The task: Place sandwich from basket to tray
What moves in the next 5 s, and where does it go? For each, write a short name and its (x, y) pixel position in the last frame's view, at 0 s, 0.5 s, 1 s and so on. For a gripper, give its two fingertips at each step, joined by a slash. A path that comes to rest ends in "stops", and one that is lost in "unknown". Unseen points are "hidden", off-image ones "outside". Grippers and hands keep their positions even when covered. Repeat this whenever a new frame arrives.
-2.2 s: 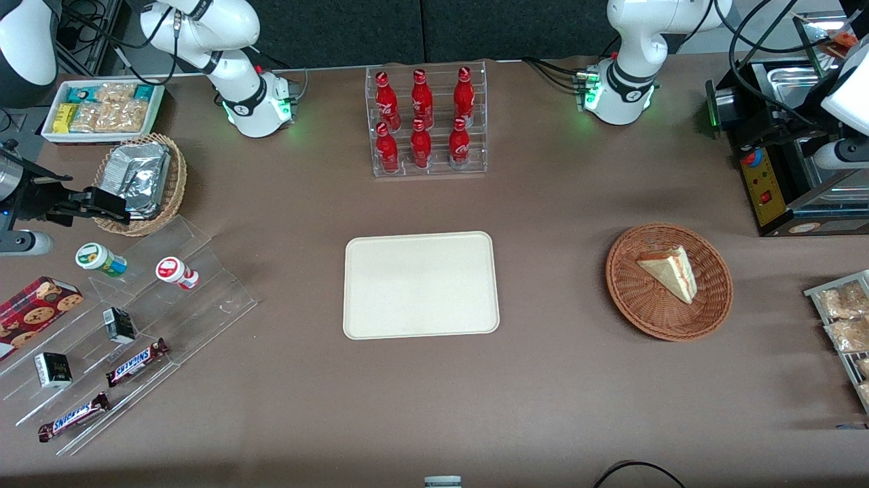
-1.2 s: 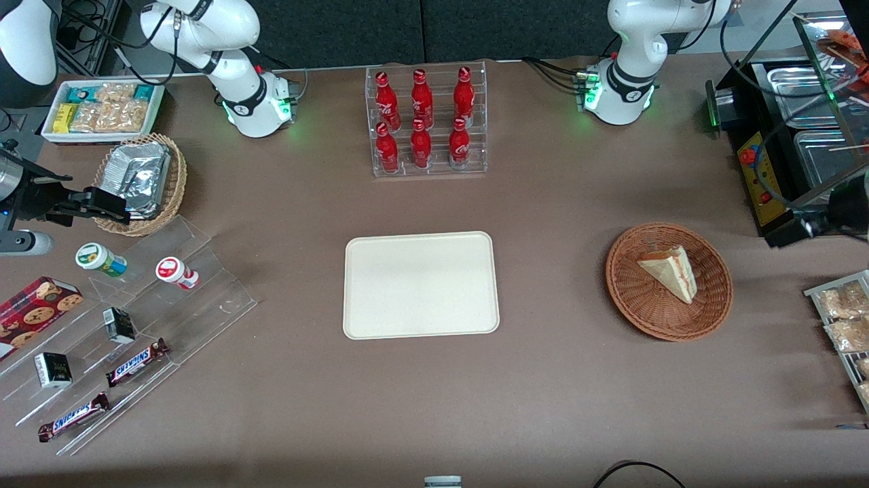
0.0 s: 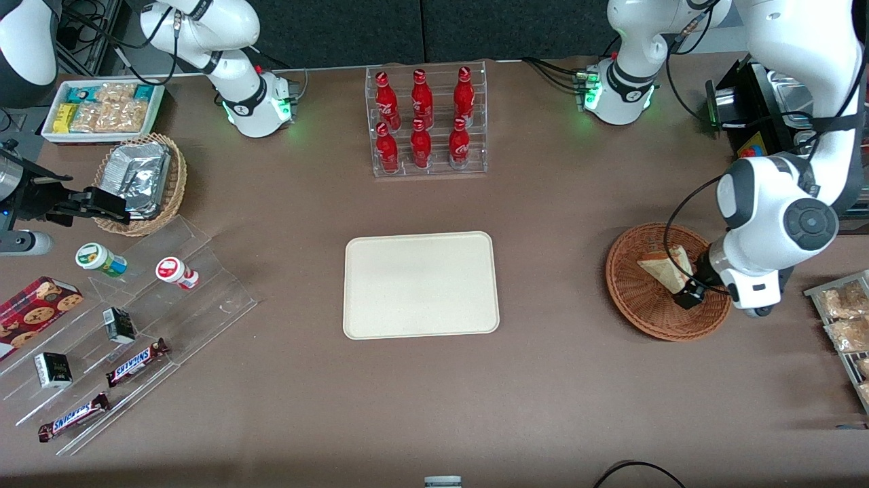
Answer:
triangular sandwich: (671, 272) (671, 272) (671, 272) (671, 272) (671, 272) (671, 272) (671, 272) (671, 272) (662, 268) (647, 260) (596, 258)
gripper: (678, 298)/(697, 266) (673, 293)/(694, 262) (671, 282)/(692, 253) (673, 273)/(694, 244) (670, 277)/(689, 249) (671, 277)/(689, 249) (669, 276)/(686, 249) (665, 269)/(673, 258) (670, 265)/(673, 260) (664, 245)/(668, 240) (594, 239)/(600, 235)

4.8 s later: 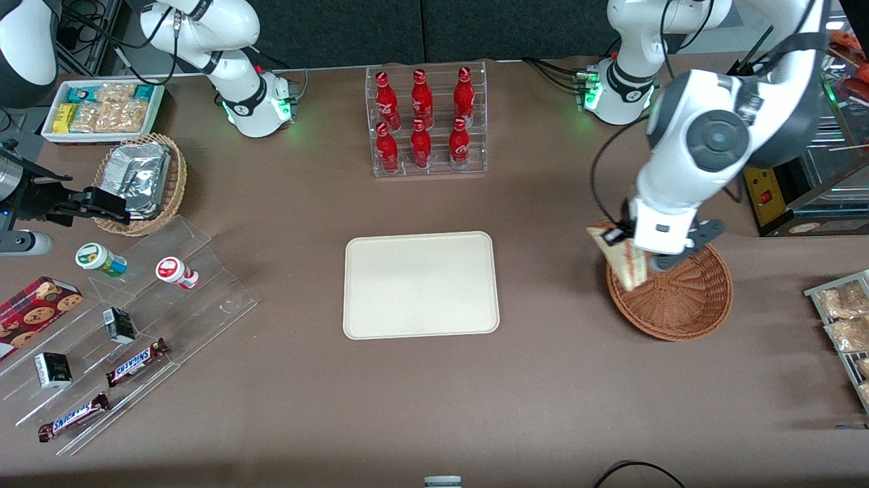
triangular sandwich: (621, 255) (545, 264) (487, 271) (467, 277) (446, 283) stops
gripper: (620, 239)/(626, 235) (539, 244)/(546, 242) (477, 254)/(484, 253) (447, 268)/(453, 267) (443, 269)/(448, 268) (439, 269)/(445, 268) (427, 274)/(457, 269) (469, 288)/(510, 271) (553, 288)/(596, 267) (647, 238)/(697, 219) (728, 159)/(783, 151)

